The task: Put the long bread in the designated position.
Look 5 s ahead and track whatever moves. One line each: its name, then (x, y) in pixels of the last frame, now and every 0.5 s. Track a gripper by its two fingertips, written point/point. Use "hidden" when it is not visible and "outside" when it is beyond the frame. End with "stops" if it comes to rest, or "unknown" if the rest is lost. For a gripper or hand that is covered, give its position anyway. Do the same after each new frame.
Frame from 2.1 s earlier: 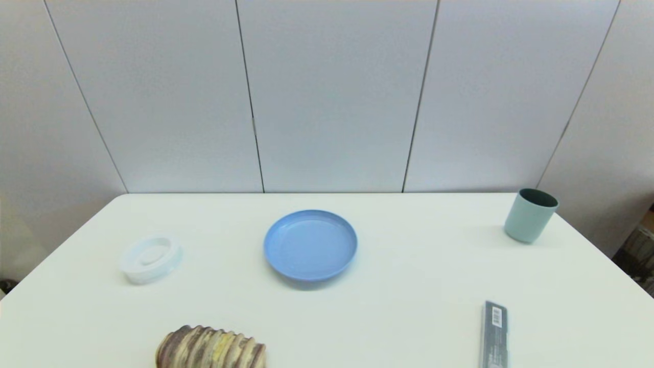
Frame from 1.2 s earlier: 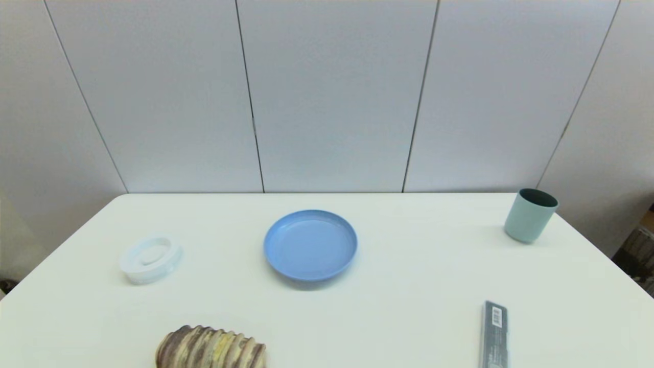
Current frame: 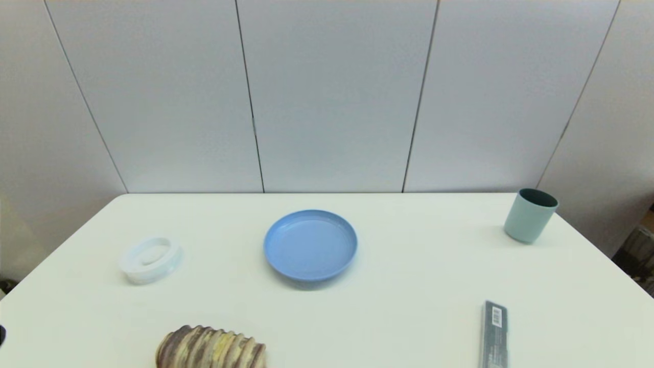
robot's left gripper: outside/(8, 339) outside/(43, 159) (130, 144)/(157, 204) (174, 207)/(161, 279) (166, 297)/(155, 318) (163, 319)/(162, 321) (169, 313)/(154, 338) (180, 312)/outside (212, 311)/outside (221, 313)/outside (221, 320)/outside

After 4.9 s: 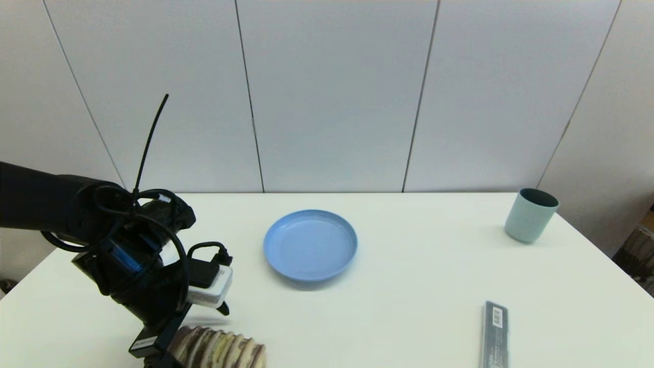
long striped bread: (211, 355) (216, 334) (222, 314) (235, 285) (275, 221) (308, 172) (307, 176) (307, 181) (307, 183) (304, 182) (303, 179)
robot's left gripper: (223, 316)/outside (212, 345)/(208, 354) (212, 342)/(210, 346) (232, 265)/(231, 269) (275, 194)/(276, 197) (308, 166)/(311, 167) (321, 174)/(323, 175) (306, 180)/(307, 182) (302, 183)/(304, 184) (301, 176)/(303, 177) (297, 177)/(299, 178)

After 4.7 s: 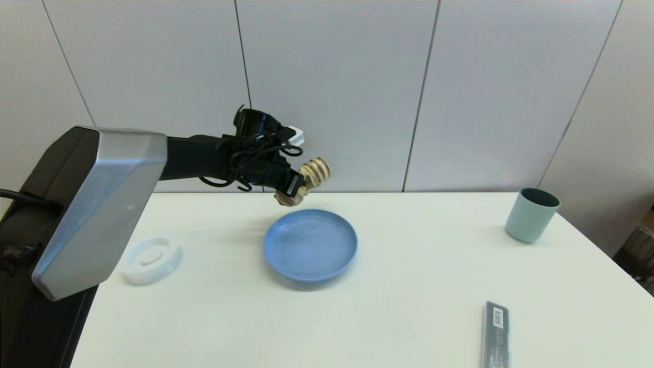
long striped bread: (302, 182) (303, 177) (303, 214) (302, 254) (298, 313) (312, 323) (312, 319) (309, 313) stops
robot's left gripper: (298, 180)/(300, 181) (299, 176)/(301, 177) (293, 200)/(295, 202) (296, 244)/(298, 247) (295, 307)/(297, 311) (309, 311)/(311, 315) (306, 301)/(323, 334) (310, 277)/(334, 322) (270, 242)/(299, 283) (173, 232)/(210, 257) (92, 200)/(148, 201)

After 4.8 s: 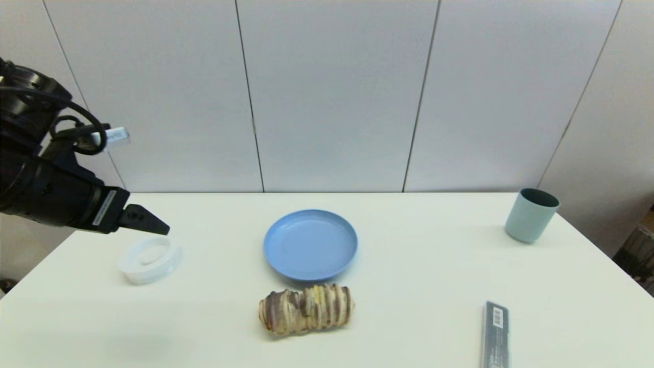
robot's left gripper: (114, 222)/(164, 231) (54, 150)/(117, 147) outside outside outside outside outside stops

